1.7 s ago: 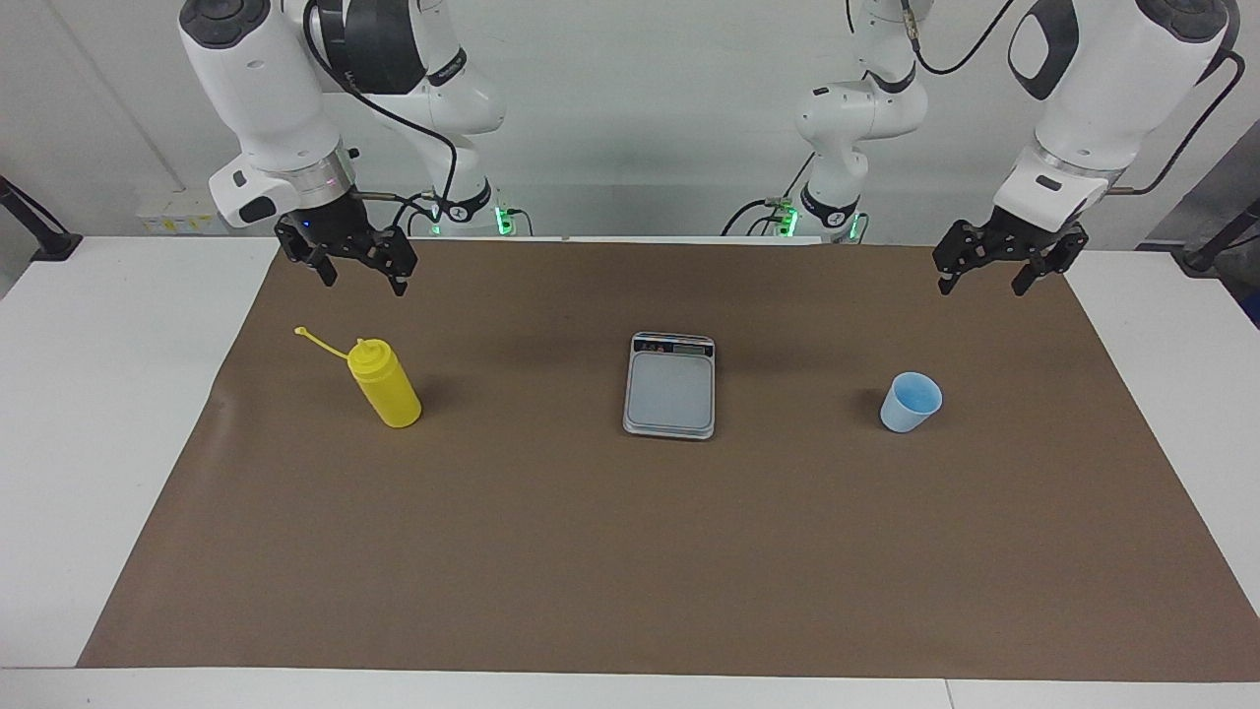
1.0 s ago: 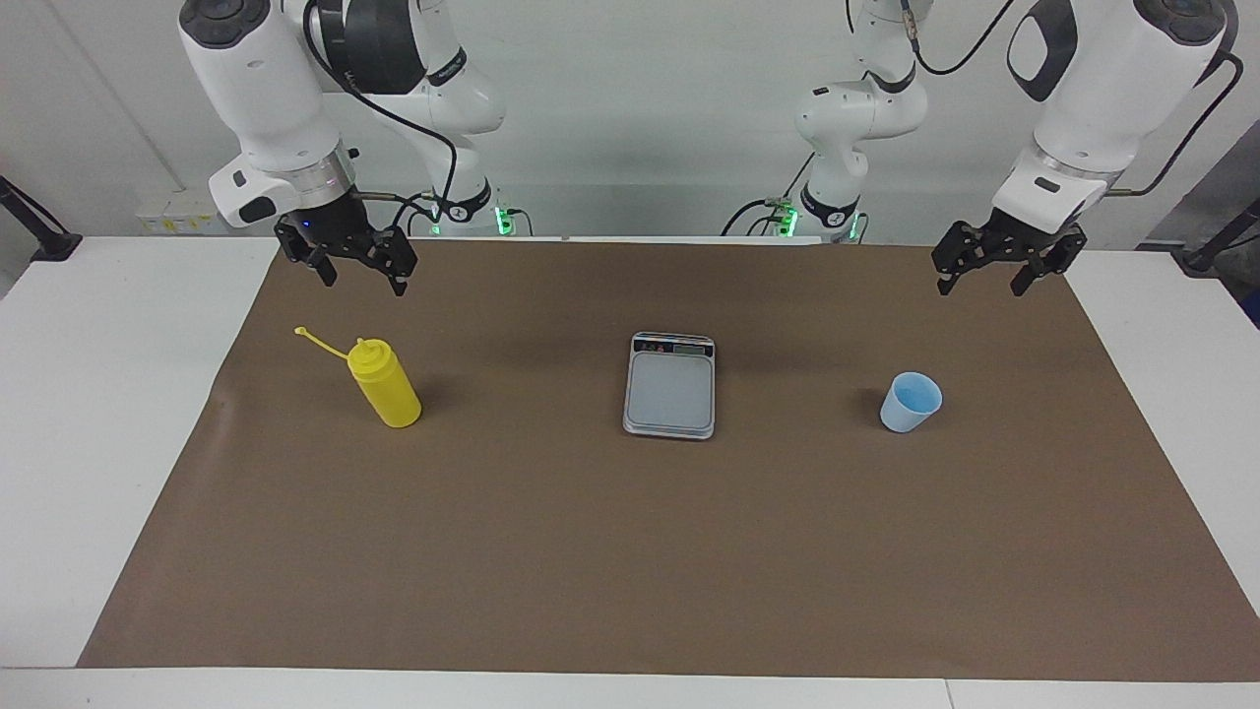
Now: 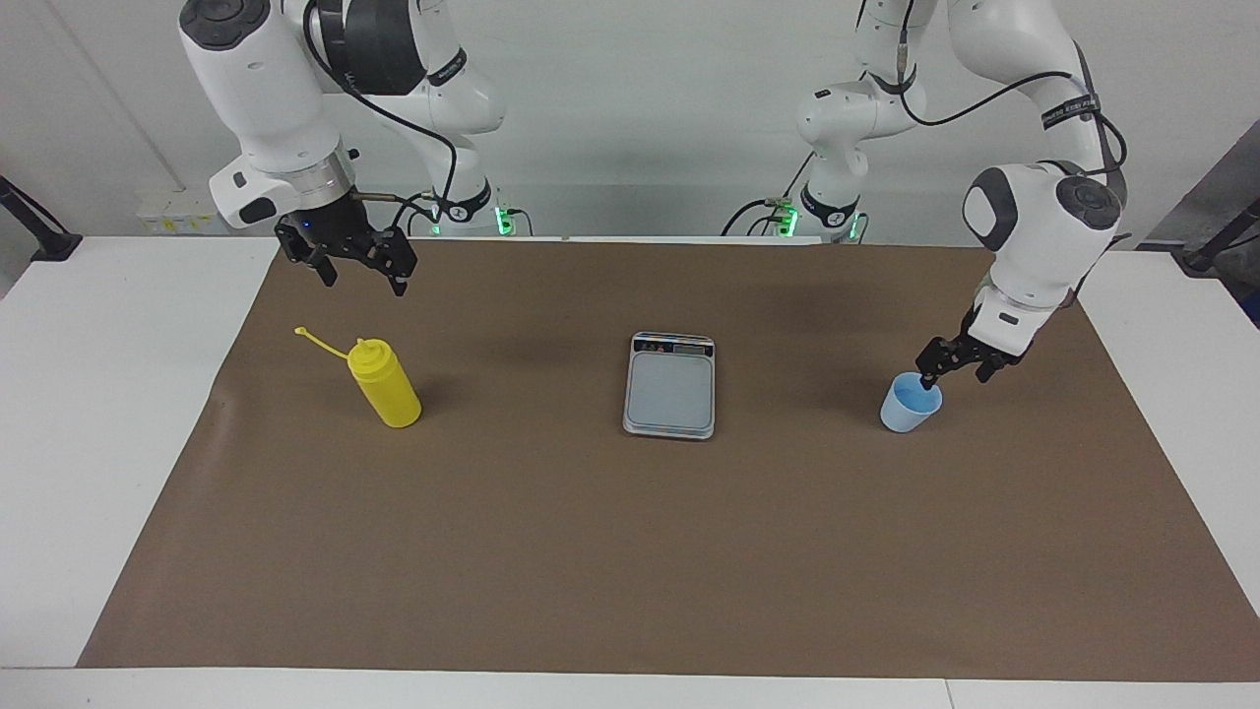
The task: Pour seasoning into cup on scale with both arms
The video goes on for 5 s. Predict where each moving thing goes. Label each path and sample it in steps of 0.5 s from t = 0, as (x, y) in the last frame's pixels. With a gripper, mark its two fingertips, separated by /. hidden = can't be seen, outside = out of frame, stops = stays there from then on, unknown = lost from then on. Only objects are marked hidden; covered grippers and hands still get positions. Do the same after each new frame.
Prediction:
blue plastic cup: (910, 402) (910, 402) (910, 402) (918, 400) (897, 394) (772, 379) (721, 375) (673, 376) stops
robot's left gripper: (931, 384)/(983, 376) (920, 402)/(968, 393) (919, 412)/(943, 407) (943, 407)/(945, 407) (921, 399)/(922, 398) (768, 381)/(771, 381) (693, 375)/(695, 375) (682, 380)/(684, 380) (683, 386)/(686, 386) (674, 388)/(719, 387) (774, 383)/(833, 379)

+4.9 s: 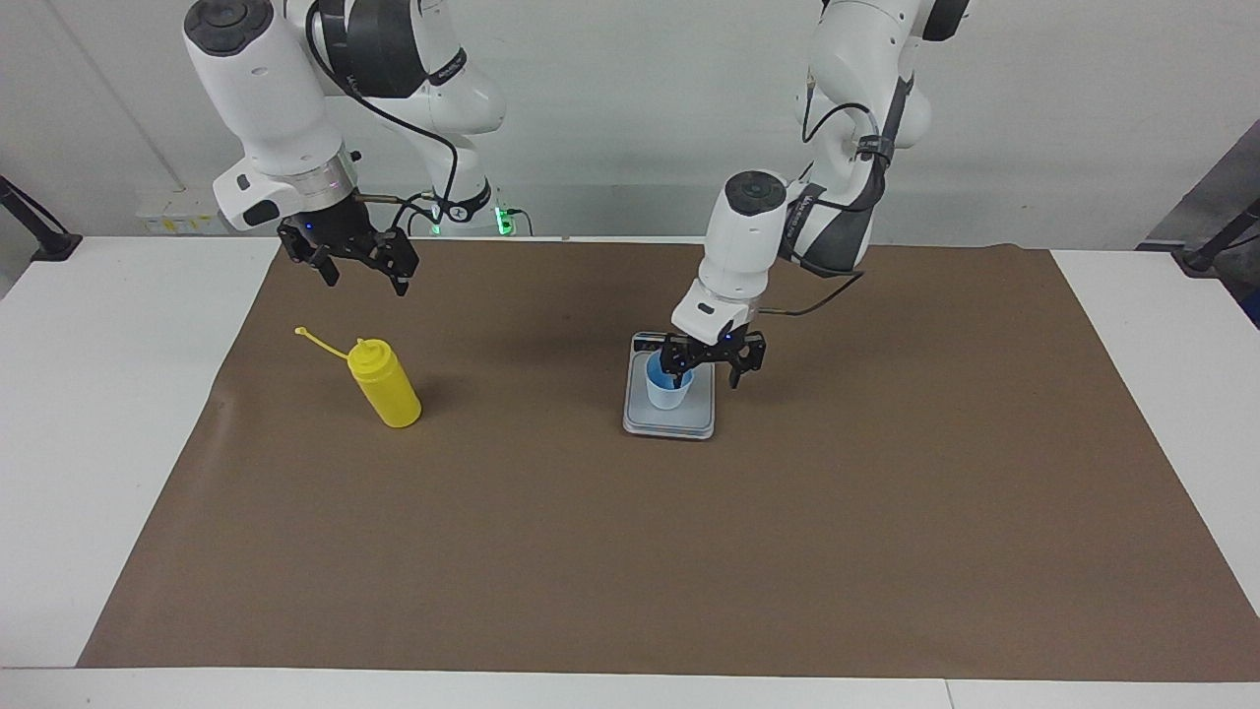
yellow squeeze bottle: (384, 382) (384, 382) (384, 382) (384, 382) (384, 382) (384, 382) (384, 382) (389, 383) (402, 385) (432, 384) (511, 382)
robot's left gripper: (754, 386)/(813, 382) (865, 359)/(930, 360) (934, 314)/(1004, 318) (955, 301)/(1026, 305) stops
robot's right gripper: (336, 281)/(401, 290) (336, 281)/(401, 290) (331, 281)/(398, 287) (293, 312)/(359, 292) (269, 343)/(325, 307) (285, 366)/(329, 326) (336, 389)/(374, 346) (397, 412)/(435, 370) (412, 409)/(437, 381) (482, 413)/(500, 390) (519, 404)/(533, 382)

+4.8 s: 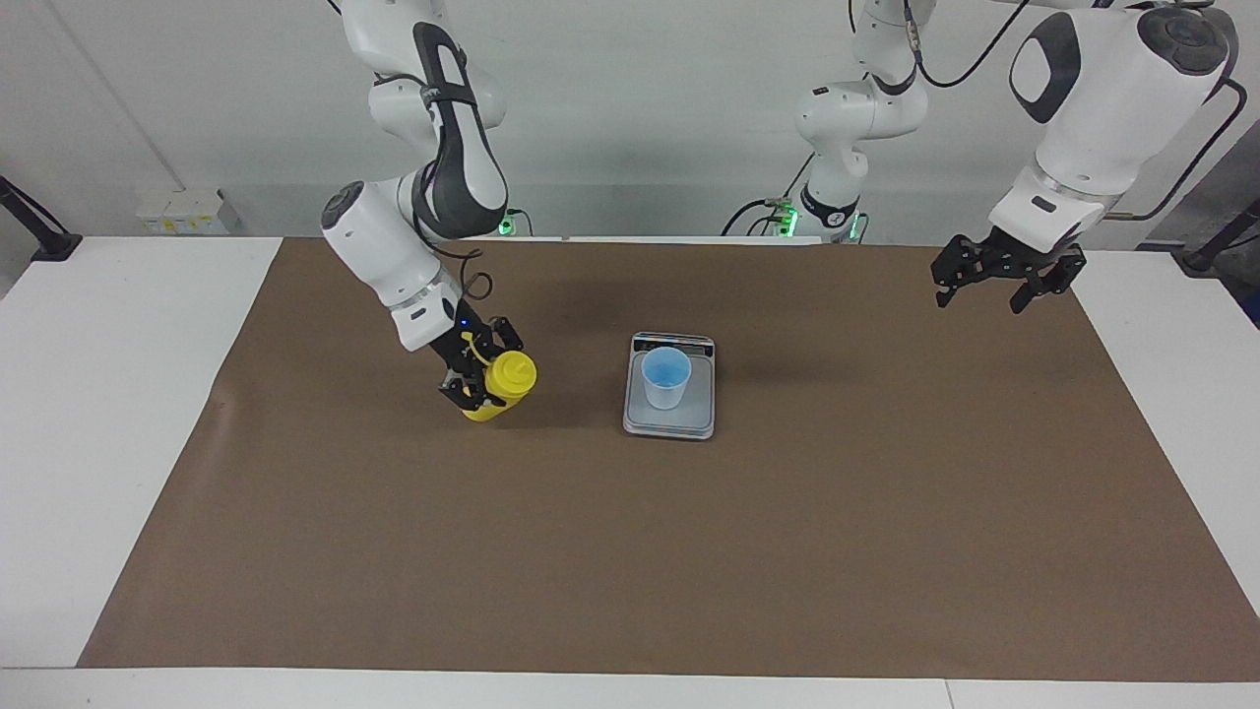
yellow squeeze bottle: (500, 384) (525, 377) (536, 369) (587, 374) (596, 374) (602, 367) (601, 355) (595, 349) (532, 336) (506, 346) (466, 371)
robot's right gripper: (508, 408)/(524, 385) (535, 392)/(544, 371) (547, 397)/(549, 376) (599, 399)/(589, 379) (616, 395)/(599, 377) (616, 384)/(595, 368) (612, 379)/(592, 364) (604, 373)/(589, 358) (523, 360)/(527, 340) (499, 382)/(511, 358) (463, 404)/(478, 378)

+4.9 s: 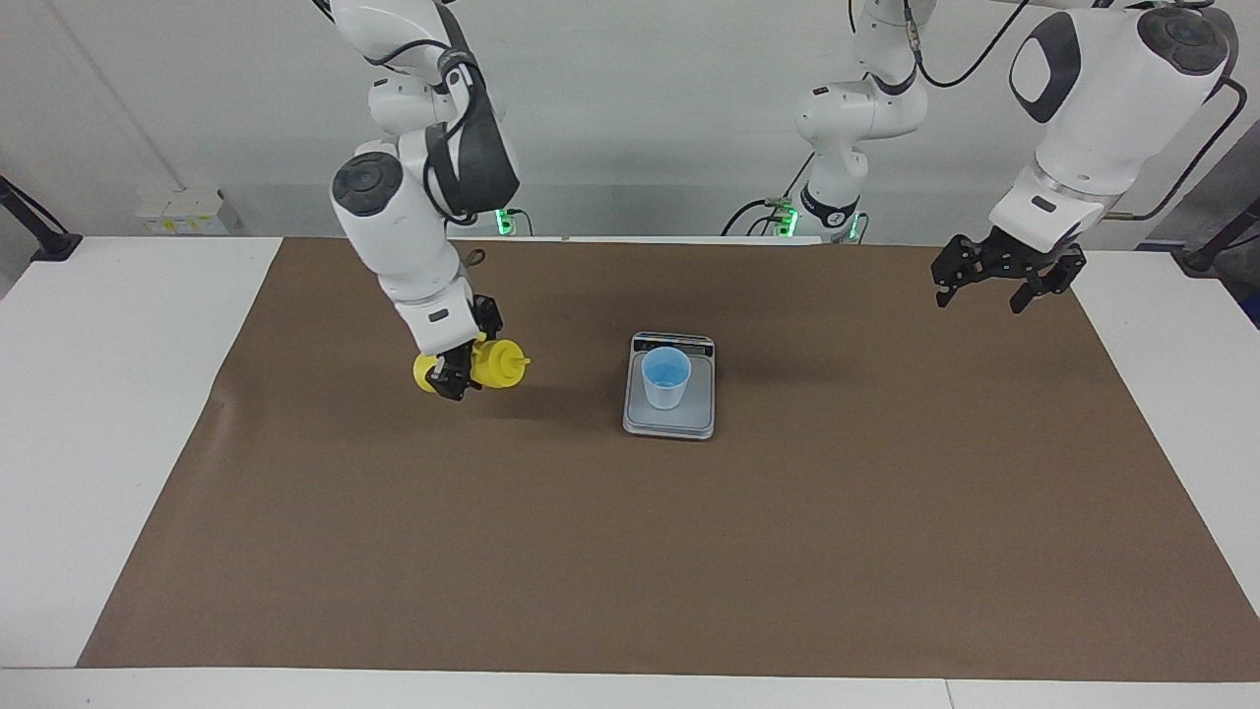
yellow squeeze bottle: (470, 366) (441, 394) (427, 398) (411, 398) (401, 396) stops
robot's right gripper: (465, 400)/(480, 374) (450, 418)/(465, 392) (437, 420)/(452, 397) (397, 425)/(431, 379) (361, 417)/(397, 372) (322, 405)/(356, 361) (251, 392)/(289, 349) (273, 355)/(324, 313) (356, 325)/(421, 295) (356, 296)/(428, 290) (361, 291)/(429, 296)

